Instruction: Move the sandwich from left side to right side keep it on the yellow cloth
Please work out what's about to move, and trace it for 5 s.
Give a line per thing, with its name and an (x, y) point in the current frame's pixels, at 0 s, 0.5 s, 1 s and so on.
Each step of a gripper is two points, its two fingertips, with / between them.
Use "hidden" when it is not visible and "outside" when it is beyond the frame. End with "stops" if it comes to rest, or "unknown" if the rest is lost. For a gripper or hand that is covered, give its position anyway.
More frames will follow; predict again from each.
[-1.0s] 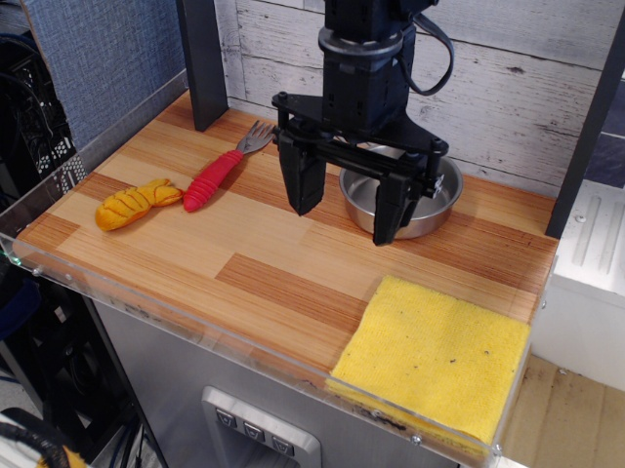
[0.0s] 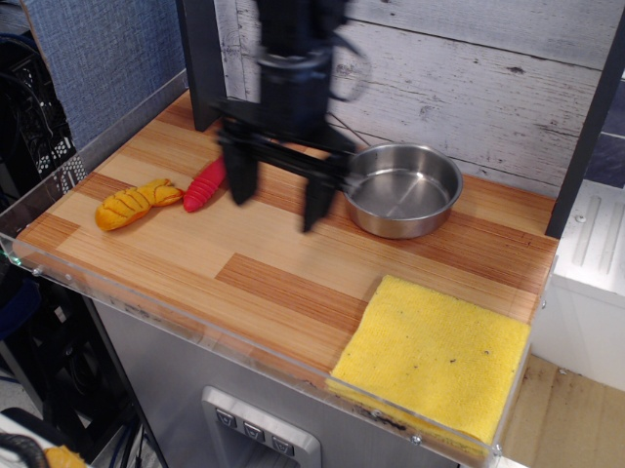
orange plush shrimp toy: (136, 204) (136, 204) (136, 204) (136, 204) (136, 204) (139, 205) (139, 191) (258, 262) (378, 333) (414, 353) (423, 326)
black two-finger gripper: (241, 203)/(309, 230) (124, 191)/(183, 207) (82, 181)/(134, 195) (97, 200)/(149, 215) (106, 205)/(155, 220) (113, 207)/(144, 217) (109, 195)/(141, 205) (229, 266)/(265, 284) (350, 336)/(389, 363) (385, 358)/(423, 384) (391, 331)/(433, 351)

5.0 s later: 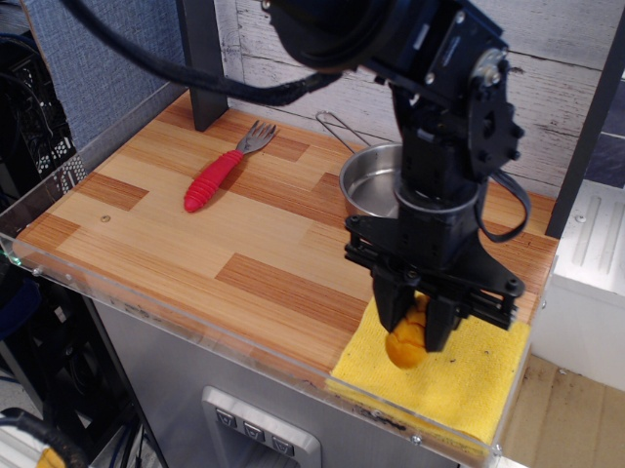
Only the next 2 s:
orange plush shrimp toy: (423, 326) (423, 336) (425, 351) stops
black two-finger gripper: (391, 331)/(433, 351) (379, 325)/(429, 348) (323, 265)/(409, 295) (261, 195)/(345, 216) (250, 157)/(325, 177)

